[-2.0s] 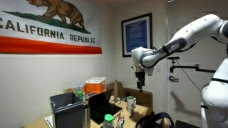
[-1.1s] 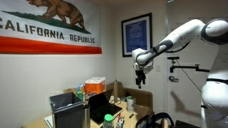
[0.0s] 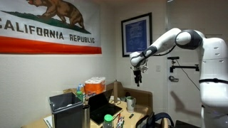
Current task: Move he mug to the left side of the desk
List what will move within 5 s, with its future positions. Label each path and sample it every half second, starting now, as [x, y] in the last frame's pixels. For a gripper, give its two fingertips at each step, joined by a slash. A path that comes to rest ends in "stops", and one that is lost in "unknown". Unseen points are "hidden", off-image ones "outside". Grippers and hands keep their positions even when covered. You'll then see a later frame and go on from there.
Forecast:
gripper: [141, 83]/[138, 86] [139, 82]/[138, 86] [140, 85]/[141, 87] [136, 89]/[140, 91] [134, 94]/[139, 95] [133, 95]/[138, 96] [133, 98]/[138, 100] [135, 100]/[139, 101] [136, 99]/[137, 100] [135, 98]/[136, 99] [134, 97]/[138, 99]

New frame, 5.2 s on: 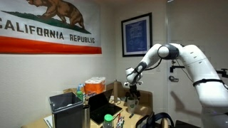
white mug with green interior: [132, 105] [132, 105] [132, 105] [131, 106] [130, 105] [130, 103] [130, 102] [126, 101] [121, 100] [114, 103] [108, 105]
gripper: [134, 98]/[139, 100] [135, 100]/[140, 102] [137, 101]/[139, 102] [137, 100]/[138, 101] [134, 99]/[136, 99] [131, 96]/[132, 97] [130, 97]/[131, 97] [127, 94]/[128, 94] [122, 93]/[123, 94] [115, 95]/[116, 96] [110, 97]/[111, 97]

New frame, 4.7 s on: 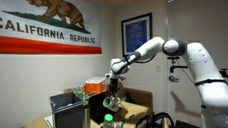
white mug with green interior: [111, 104] [105, 107] [102, 111] [100, 116] [99, 121] [99, 122] [99, 121] [101, 121] [103, 120] stops
gripper: [113, 96]/[114, 97] [108, 98]/[109, 98] [105, 102]/[107, 102] [103, 108]/[105, 108] [103, 113]/[105, 113] [103, 114]/[105, 114] [104, 113]/[106, 114] [105, 113]/[107, 114] [105, 111]/[109, 113] [105, 108]/[113, 110] [113, 95]/[120, 97]

